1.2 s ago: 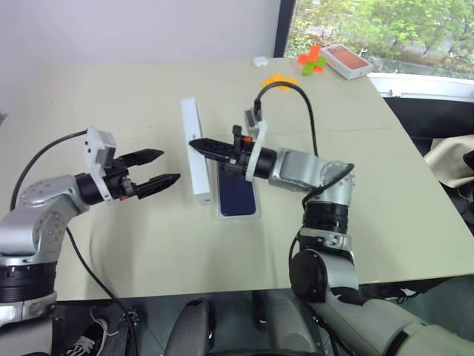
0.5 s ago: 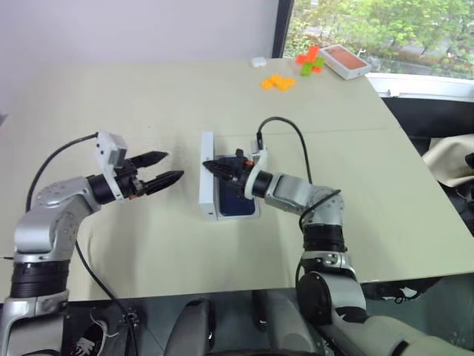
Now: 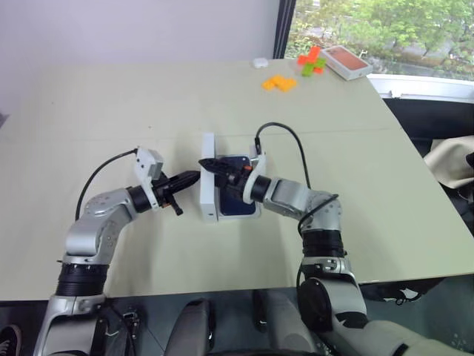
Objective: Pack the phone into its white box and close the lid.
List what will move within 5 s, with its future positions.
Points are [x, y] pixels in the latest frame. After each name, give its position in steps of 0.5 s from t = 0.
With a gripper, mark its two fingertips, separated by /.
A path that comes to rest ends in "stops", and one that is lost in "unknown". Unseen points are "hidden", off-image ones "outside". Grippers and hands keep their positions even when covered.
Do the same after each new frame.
white box lid with blue phone picture: [208, 177] [210, 177] [228, 178] [236, 183] [239, 183] [240, 184] [242, 184] [247, 182] [244, 183] stops
left gripper: [200, 173]/[200, 176] [201, 171]/[201, 174] [222, 171]/[221, 174] [223, 170]/[222, 173] [194, 179]/[193, 182] [218, 186]/[217, 189] [221, 182]/[221, 185] [225, 177]/[224, 179] [222, 182]/[221, 185] [222, 176]/[221, 179] [224, 166]/[222, 169]
right gripper: [199, 161]/[202, 165] [207, 156]/[210, 160] [261, 173]/[262, 177] [270, 169]/[271, 171] [263, 170]/[264, 172] [261, 173]/[263, 175] [261, 174]/[263, 177] [266, 175]/[267, 177] [264, 177]/[265, 179] [260, 169]/[261, 171] [255, 158]/[256, 161]

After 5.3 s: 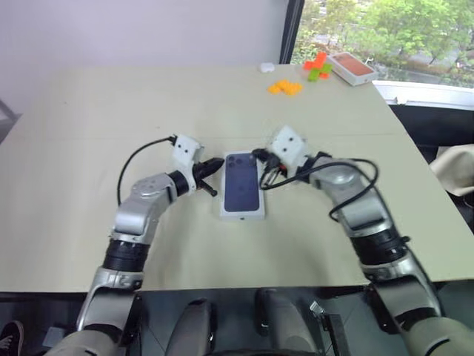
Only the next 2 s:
left gripper: [224, 159]/[223, 162] [222, 174]/[220, 177] [216, 195]/[215, 198] [211, 213]/[210, 216] [205, 213]/[204, 216]
right gripper: [252, 151]/[253, 154] [255, 171]/[256, 173] [258, 191]/[260, 194] [258, 206]/[259, 208] [259, 205]/[261, 208]

